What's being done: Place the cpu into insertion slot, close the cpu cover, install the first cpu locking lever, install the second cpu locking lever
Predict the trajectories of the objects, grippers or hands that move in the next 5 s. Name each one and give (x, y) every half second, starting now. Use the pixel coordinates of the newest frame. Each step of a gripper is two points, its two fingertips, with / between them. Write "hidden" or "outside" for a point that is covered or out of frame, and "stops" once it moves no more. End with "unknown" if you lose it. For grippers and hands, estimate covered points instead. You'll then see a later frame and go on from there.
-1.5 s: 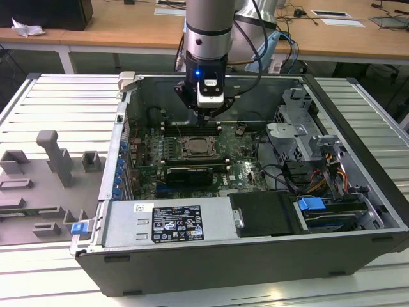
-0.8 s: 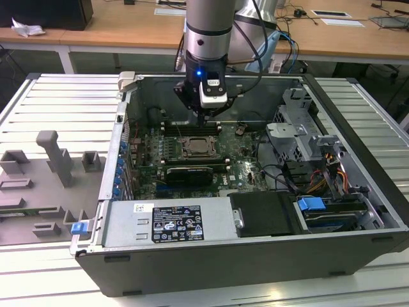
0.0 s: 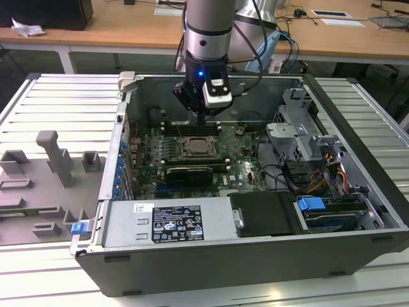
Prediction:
gripper: (201, 128)/(201, 128) (201, 128)/(200, 128) (200, 128)/(200, 128) (199, 127)/(199, 127) (189, 127)/(188, 127) (183, 127)/(182, 127) (181, 128)/(181, 128) (180, 128)/(180, 128) (178, 128)/(177, 128) (175, 128)/(175, 128) (172, 128)/(172, 128)

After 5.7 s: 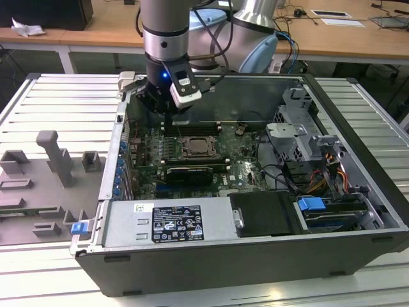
gripper: (169, 129)/(168, 129) (168, 127)/(168, 127) (167, 126)/(166, 126) (167, 124)/(166, 124) (170, 124)/(170, 124) (174, 124)/(174, 124) (175, 124)/(175, 124) stops

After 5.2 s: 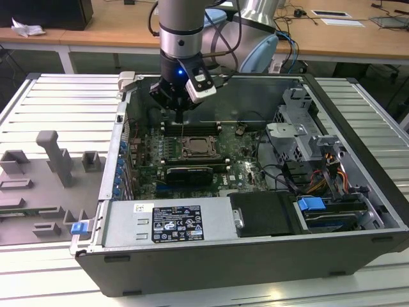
metal CPU locking lever: (183, 129) (191, 130) (195, 131) stops
gripper: (179, 124)/(178, 124) (180, 124)/(180, 124) (181, 124)/(181, 124) (182, 124)/(182, 124) (184, 124)/(184, 124) (185, 124)/(185, 124) (186, 124)/(185, 124) (186, 124)/(186, 124) (187, 124)/(187, 124) stops

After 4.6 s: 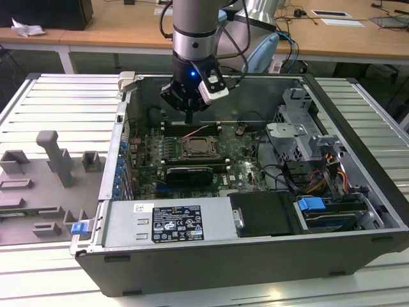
gripper: (189, 125)/(188, 125) (190, 125)/(189, 125) (191, 126)/(191, 126) (192, 129)/(192, 129) (195, 130)/(195, 130) (196, 130)/(196, 130) (198, 130)/(198, 130) (201, 131)/(201, 131) (203, 134)/(203, 134) stops

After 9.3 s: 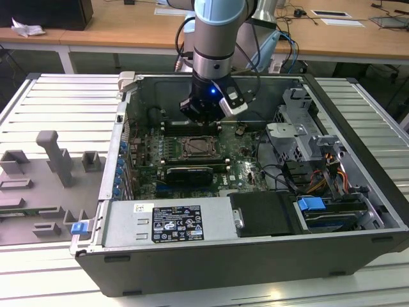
gripper: (204, 134)/(204, 134) (204, 135)/(204, 135) (204, 136)/(204, 136) (204, 137)/(204, 137) (205, 138)/(204, 138) (205, 134)/(205, 134) (206, 133)/(205, 133) (206, 138)/(206, 138) (206, 142)/(206, 142) (207, 146)/(207, 146) (205, 148)/(205, 148)

